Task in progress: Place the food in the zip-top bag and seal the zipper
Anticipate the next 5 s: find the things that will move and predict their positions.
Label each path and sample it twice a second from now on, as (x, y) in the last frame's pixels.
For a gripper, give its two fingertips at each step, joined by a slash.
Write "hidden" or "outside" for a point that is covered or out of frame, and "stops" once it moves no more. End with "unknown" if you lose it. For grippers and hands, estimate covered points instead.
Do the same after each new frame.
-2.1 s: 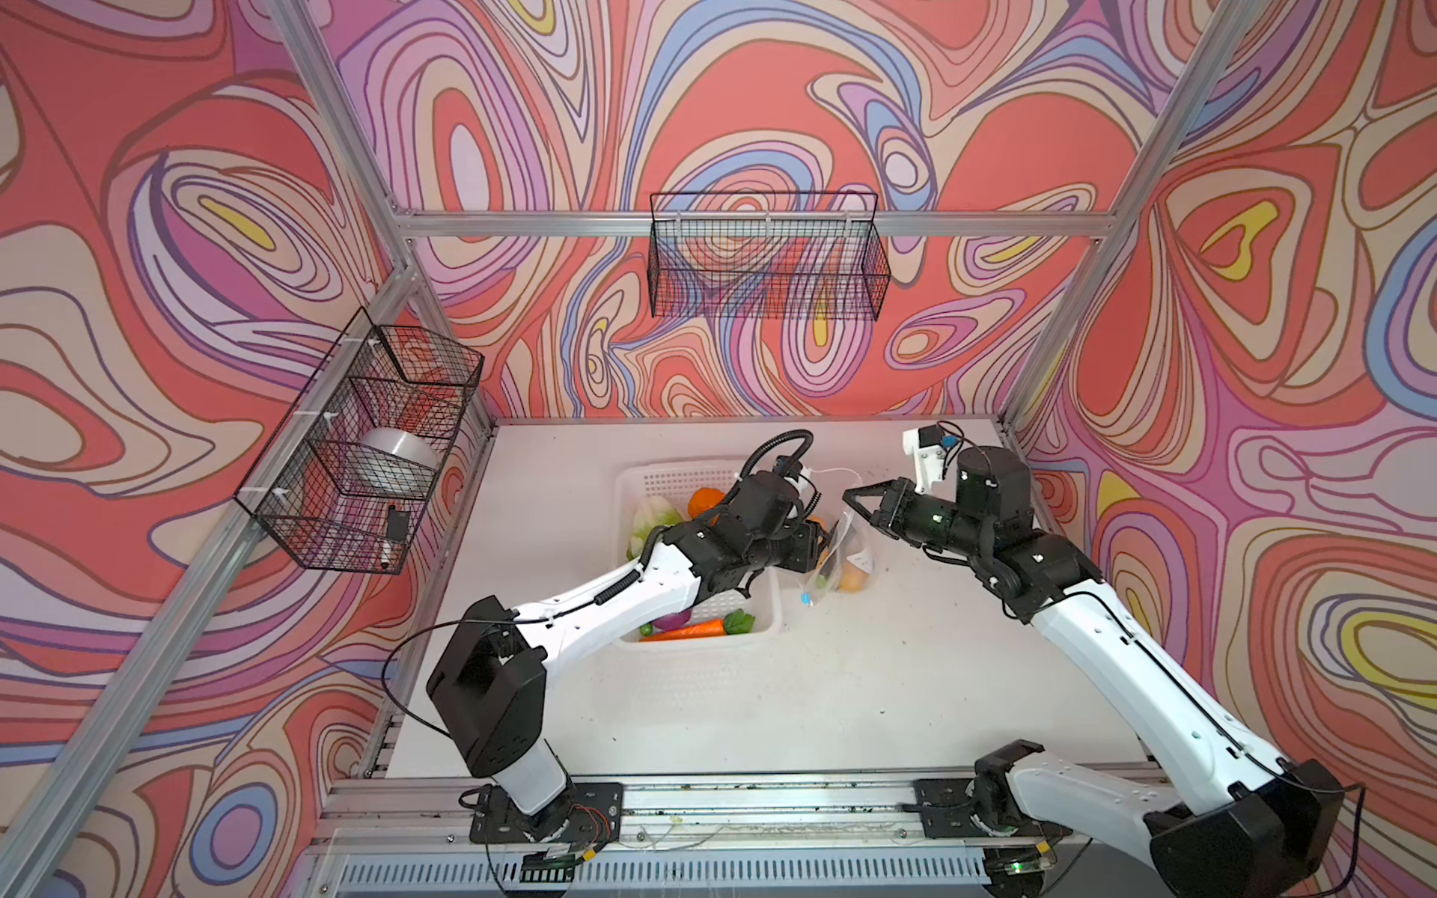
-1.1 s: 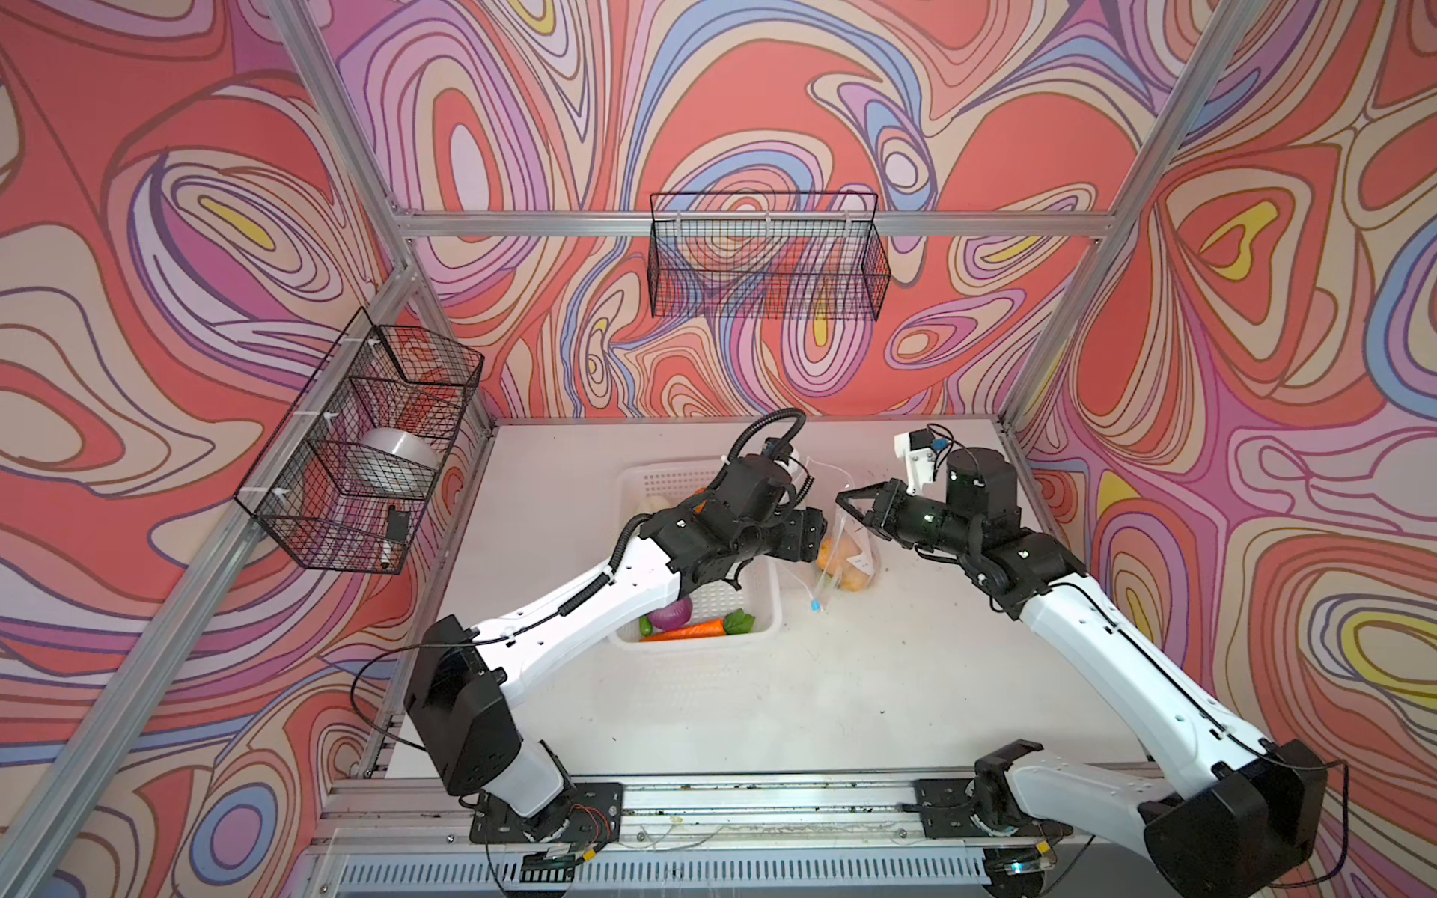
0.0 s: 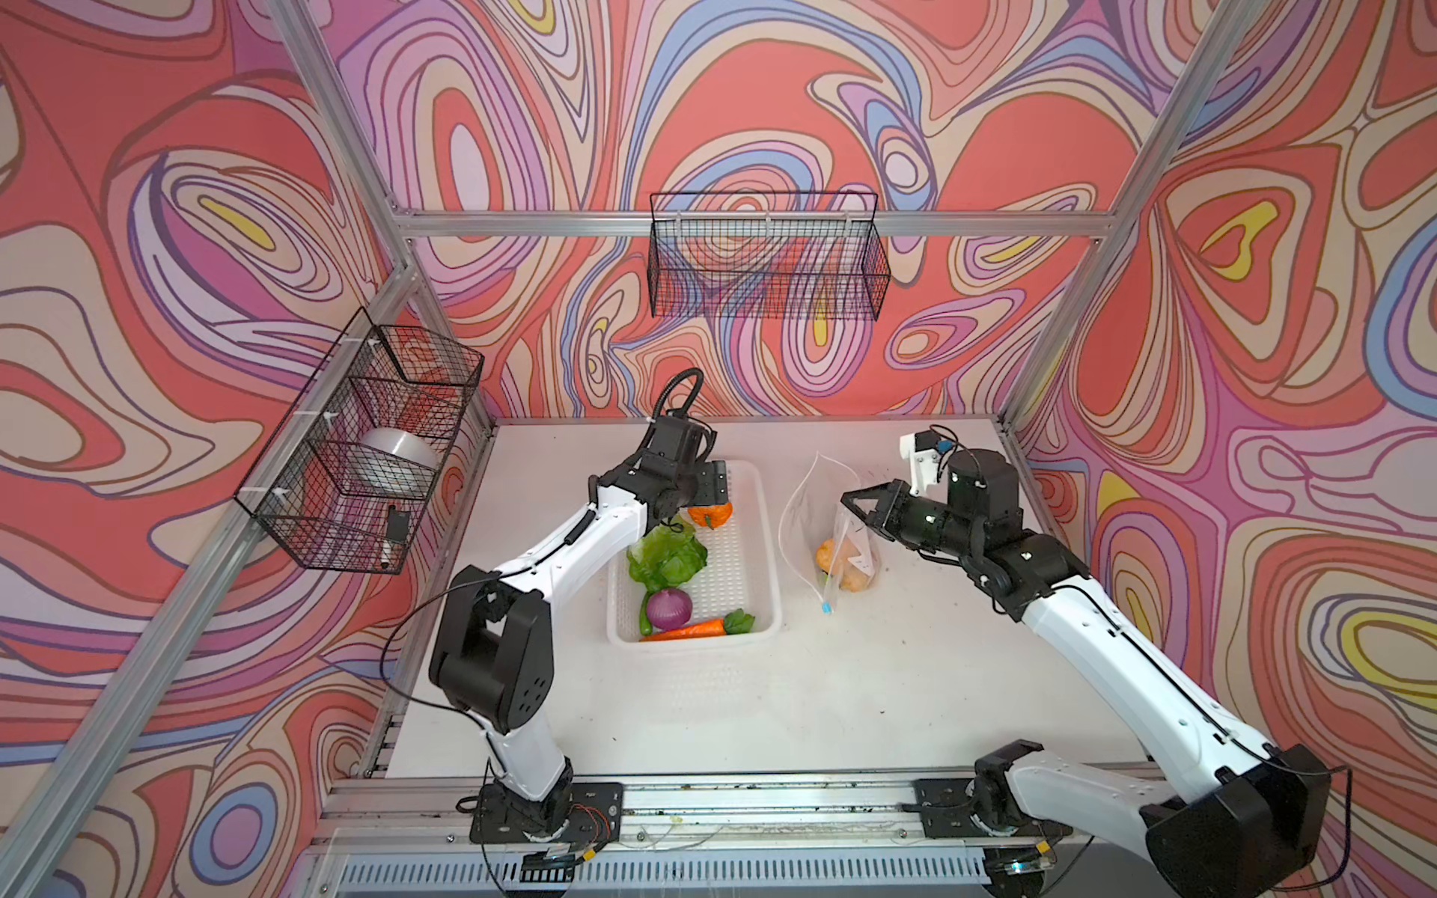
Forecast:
round orange fruit: (710, 510) (712, 512) (714, 514) (713, 515) (710, 518) (711, 510) (712, 502) (762, 502) (809, 512) (825, 530) (826, 541)
robot's left gripper: (675, 482)/(723, 480) (689, 487)/(734, 485) (693, 502)/(736, 500) (689, 505)/(733, 507) (692, 510)/(728, 516) (695, 506)/(729, 511) (688, 491)/(725, 491) (734, 484)/(768, 480) (792, 503)/(824, 502) (798, 509)/(834, 512) (786, 514)/(827, 523)

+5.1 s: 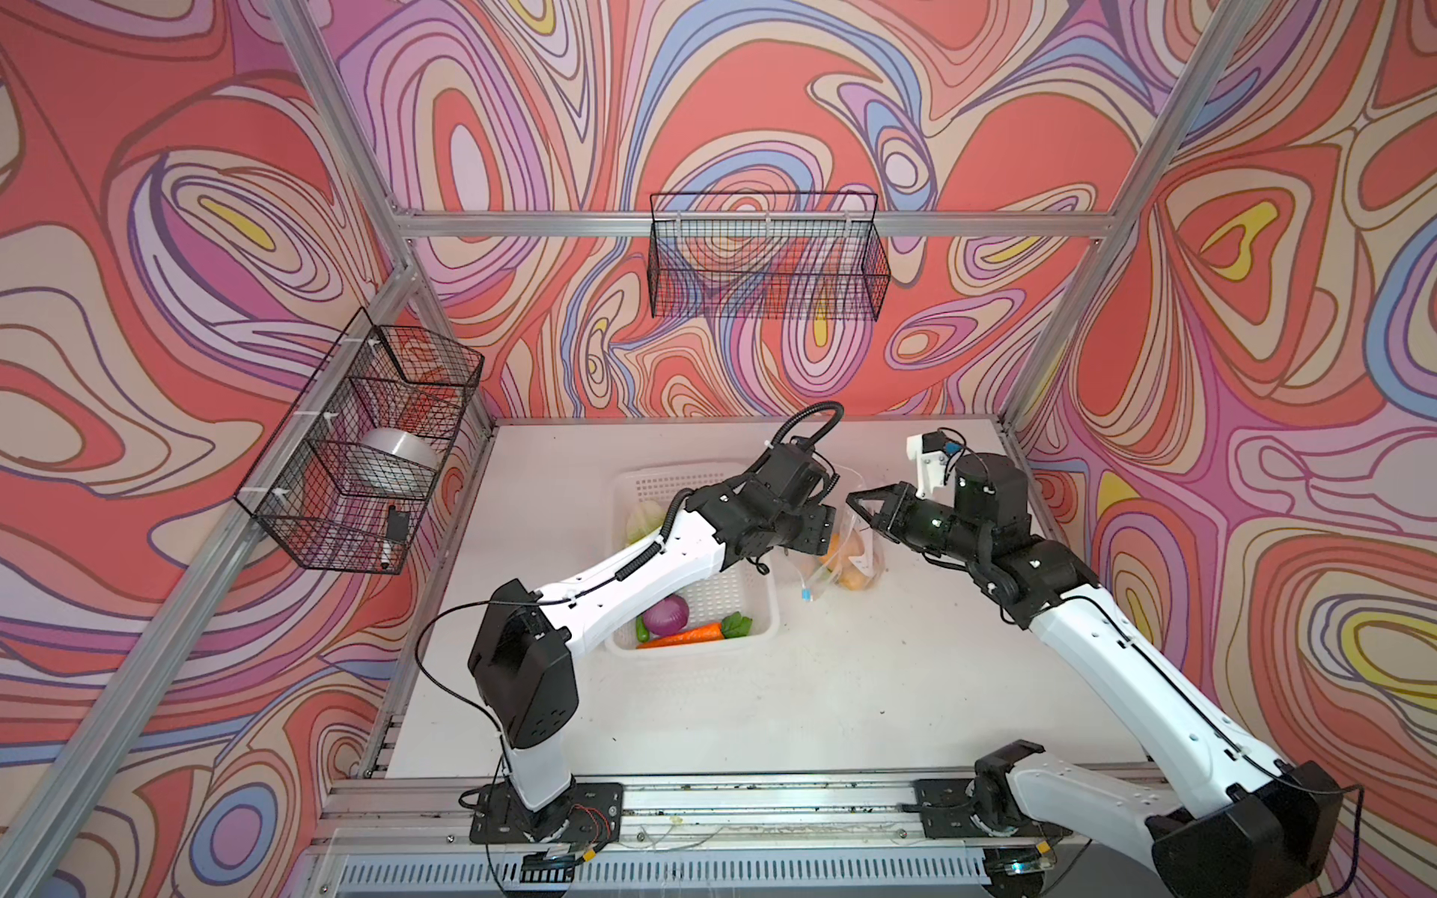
clear zip-top bag: (840, 543) (837, 541) (837, 537) (840, 539) (871, 516) (848, 537) (840, 539) stops
round orange fruit: (826, 543) (822, 557) (822, 557) (826, 559) (858, 550) (843, 579) stops
tan potato: (855, 575) (860, 575) (862, 575) (864, 575) hidden (873, 599) stops
robot's left gripper: (785, 514)/(829, 526) (775, 502)/(835, 515) (745, 510)/(793, 516) (786, 535)/(787, 535) (833, 526)/(834, 526) (815, 541)/(816, 541) (749, 523)/(789, 517) (655, 561)/(708, 563) (639, 601)/(692, 603) (648, 613)/(697, 614) (660, 613)/(697, 614)
robot's right gripper: (849, 498)/(849, 498) (849, 499)/(849, 499) (849, 501)/(849, 501) (857, 506)/(857, 506) (919, 472)/(920, 472) (864, 502)/(864, 502) (856, 491)/(856, 491) stops

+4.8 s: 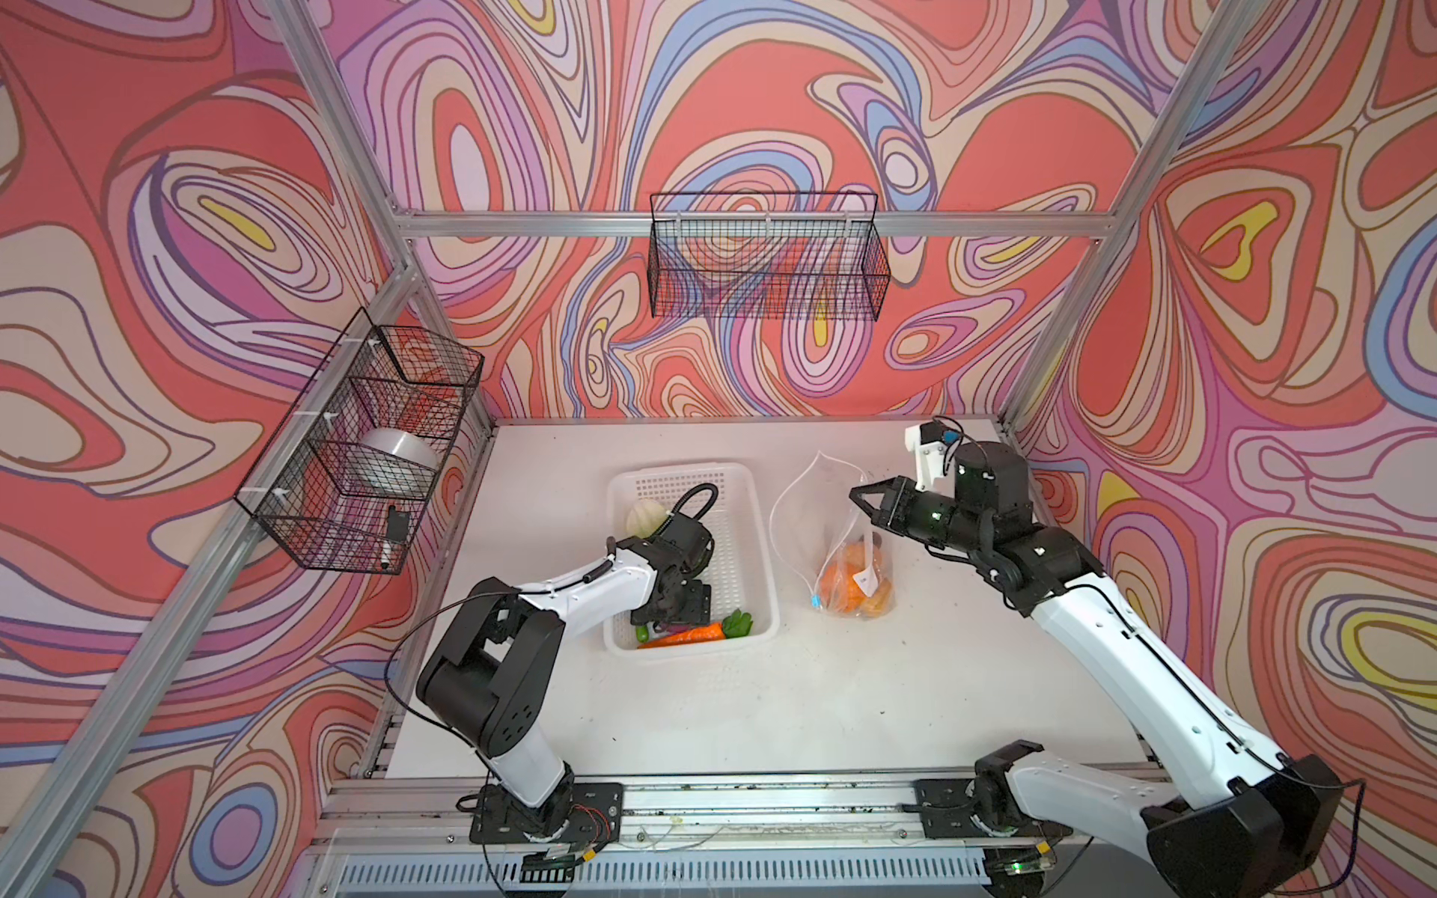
purple onion: (667, 615) (695, 582) (724, 549) (752, 516) (800, 515) (817, 528) (816, 542) (813, 561) stops
robot's left gripper: (655, 615)/(700, 615) (657, 601)/(699, 601) (666, 579)/(709, 575) (738, 518)/(779, 519) (802, 516)/(842, 519) (781, 517)/(824, 524) (781, 531)/(826, 540) (774, 519)/(833, 531) (729, 495)/(792, 510) (656, 531)/(710, 559) (684, 571)/(707, 602)

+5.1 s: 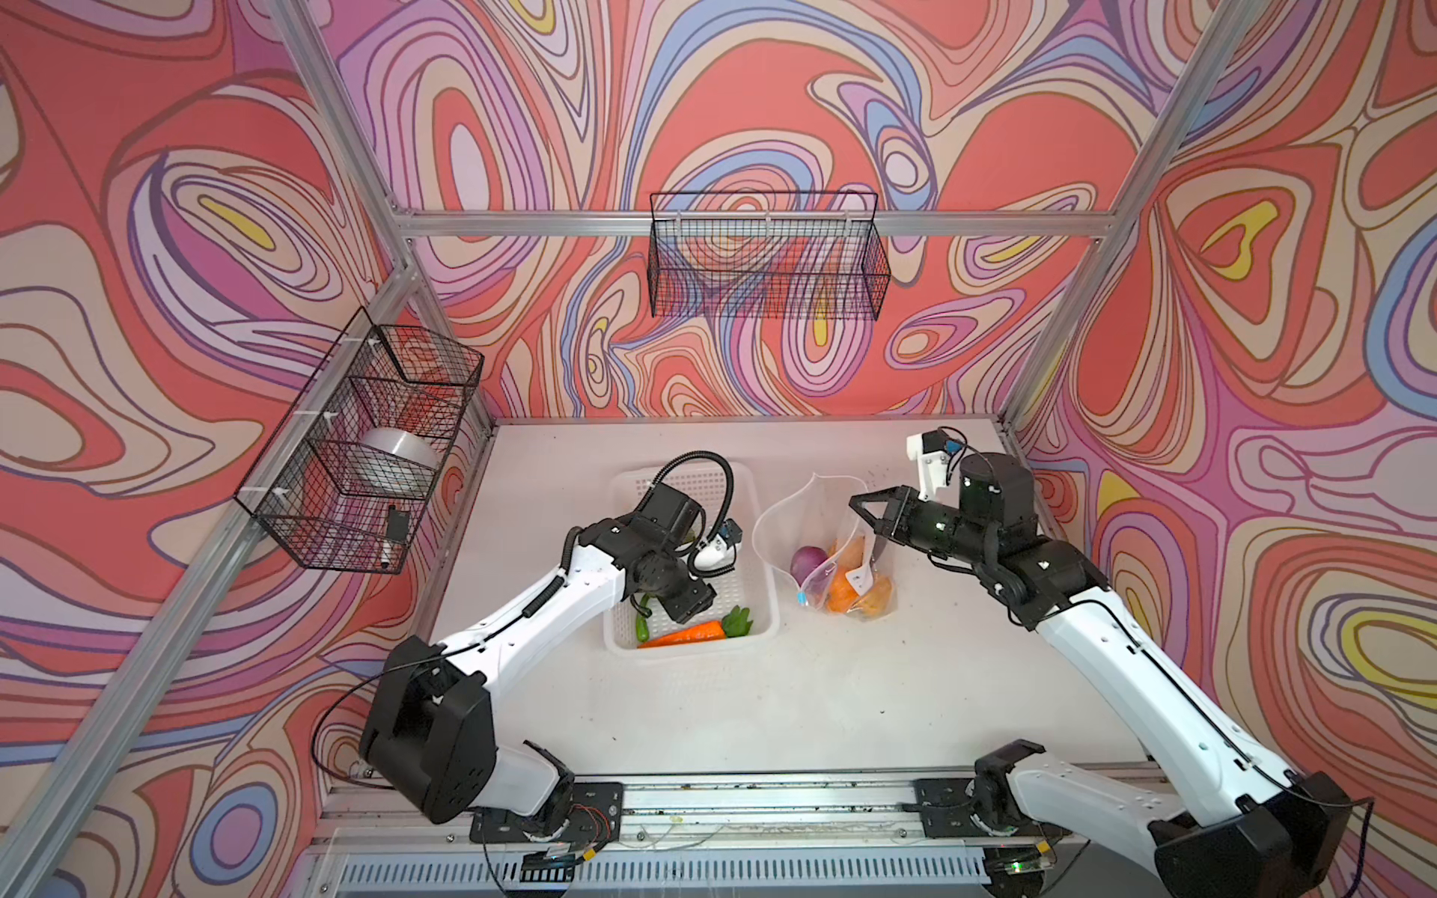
carrot with green top: (698, 631) (700, 632) (702, 633) (704, 629) (705, 585) (712, 521) (781, 500) (821, 498) (824, 520) (830, 537) (829, 553)
robot's left gripper: (690, 580)/(709, 607) (697, 612)/(711, 632) (702, 627)/(714, 648) (706, 628)/(713, 639) (712, 573)/(722, 586) (702, 497)/(718, 505) (799, 474)/(813, 481) (822, 497)/(836, 505) (826, 513)/(839, 522) (834, 528)/(852, 538) (788, 496)/(842, 525)

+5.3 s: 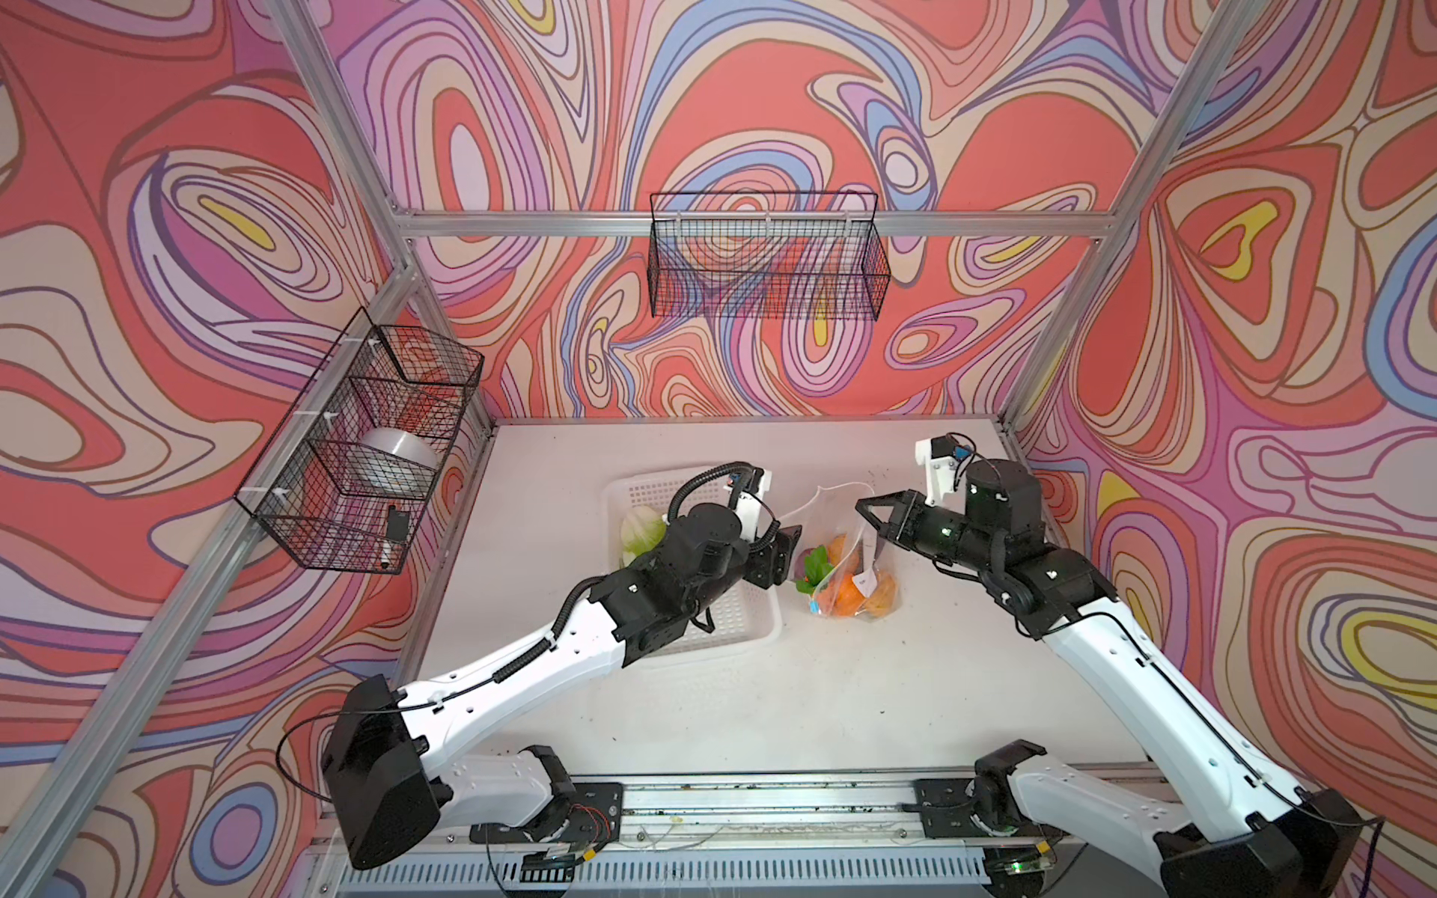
round orange fruit: (844, 597) (844, 597) (844, 597) (802, 584) (815, 595) (822, 605) stops
purple onion: (815, 568) (817, 566) (820, 563) (824, 548) (848, 561) (855, 569) stops
green lettuce: (656, 552) (656, 552) (656, 552) (658, 559) (658, 559) (658, 559) (658, 560) (658, 561) (659, 562) (671, 563) (698, 563)
tan potato: (878, 597) (877, 598) (876, 599) hidden (842, 611) (850, 618) stops
robot's left gripper: (757, 512)/(800, 529) (751, 539)/(772, 544) (782, 538)/(784, 538) (799, 501)/(799, 502) (810, 517)/(812, 517) (795, 528)/(796, 528) (705, 495)/(764, 501) (623, 515)/(679, 504) (623, 532)/(675, 516) (642, 544)/(691, 527) (667, 535)/(718, 526)
robot's right gripper: (859, 504)/(859, 504) (859, 504)/(859, 505) (863, 504)/(864, 504) (900, 487)/(900, 487) (893, 490)/(894, 490) (874, 495)/(874, 495) stops

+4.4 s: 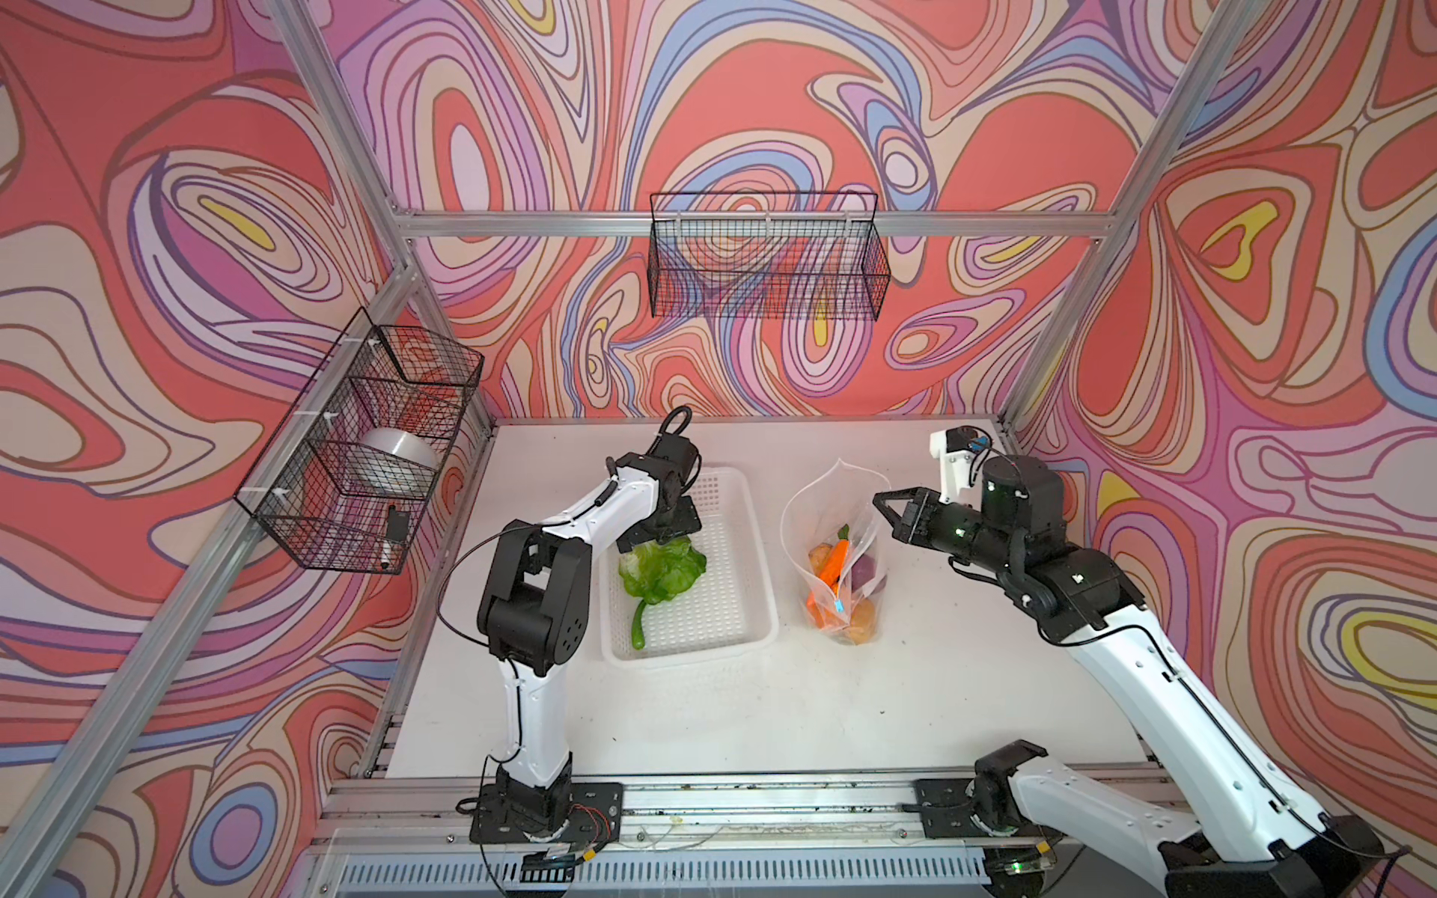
green lettuce: (660, 563) (701, 561) (695, 564) (694, 565) (693, 566) (696, 568) (721, 579) (723, 577) (725, 577) (723, 579) (710, 583)
robot's left gripper: (632, 544)/(682, 529) (672, 536)/(723, 524) (665, 537)/(716, 531) (670, 539)/(720, 534) (675, 544)/(725, 538) (684, 543)/(725, 537) (722, 555)/(757, 544) (699, 552)/(744, 543) (684, 530)/(738, 531) (714, 535)/(756, 541) (689, 547)/(722, 552)

